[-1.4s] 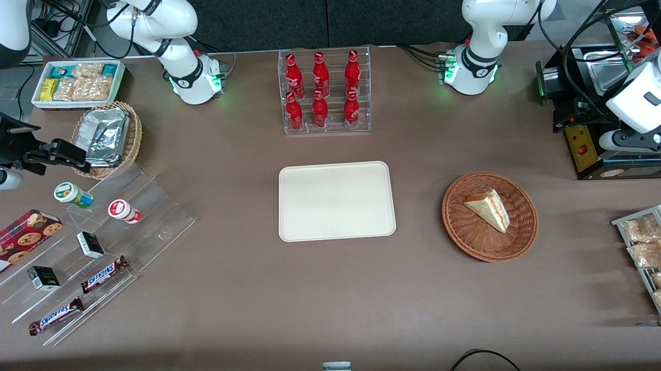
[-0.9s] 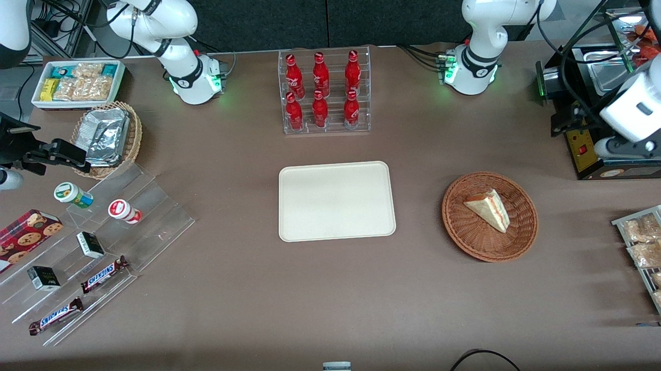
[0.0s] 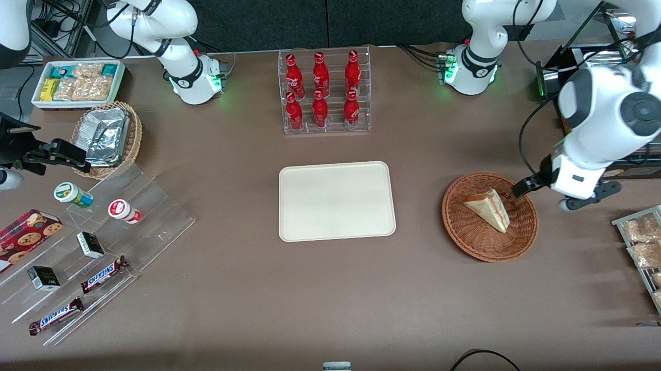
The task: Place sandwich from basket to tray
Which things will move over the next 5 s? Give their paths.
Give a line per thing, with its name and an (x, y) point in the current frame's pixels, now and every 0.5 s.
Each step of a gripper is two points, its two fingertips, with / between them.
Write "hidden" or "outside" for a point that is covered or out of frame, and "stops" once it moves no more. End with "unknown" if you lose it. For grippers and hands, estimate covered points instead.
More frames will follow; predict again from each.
triangular sandwich: (490, 209) (490, 209) (490, 209) (490, 209) (490, 209) (495, 208) (501, 204) (441, 191) (378, 186) (348, 194) (337, 198)
gripper: (517, 194)/(546, 182) (487, 205)/(509, 190) (480, 210)/(501, 195) (481, 206)/(501, 190) (483, 207)/(499, 194) (489, 206)/(494, 202) (505, 191)/(509, 189) (443, 175)/(448, 174) (372, 164)/(377, 163) (342, 182)/(346, 182) (334, 186)/(338, 186)

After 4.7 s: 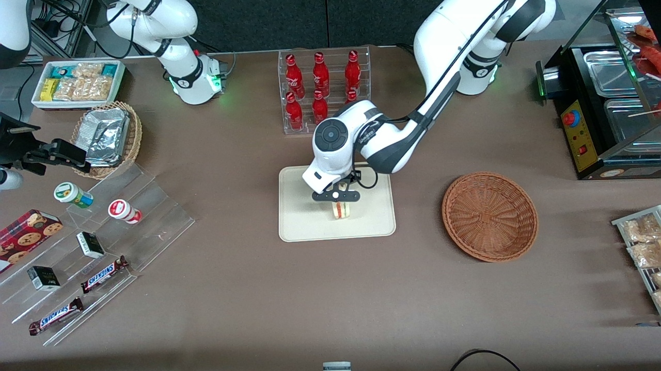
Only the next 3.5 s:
gripper: (338, 185)/(342, 185) (332, 187)/(336, 187) (331, 188)/(337, 188) (330, 188)/(358, 187) (380, 184)/(415, 175) (447, 175)/(486, 167) (515, 145)/(559, 142) (565, 127)/(611, 126)

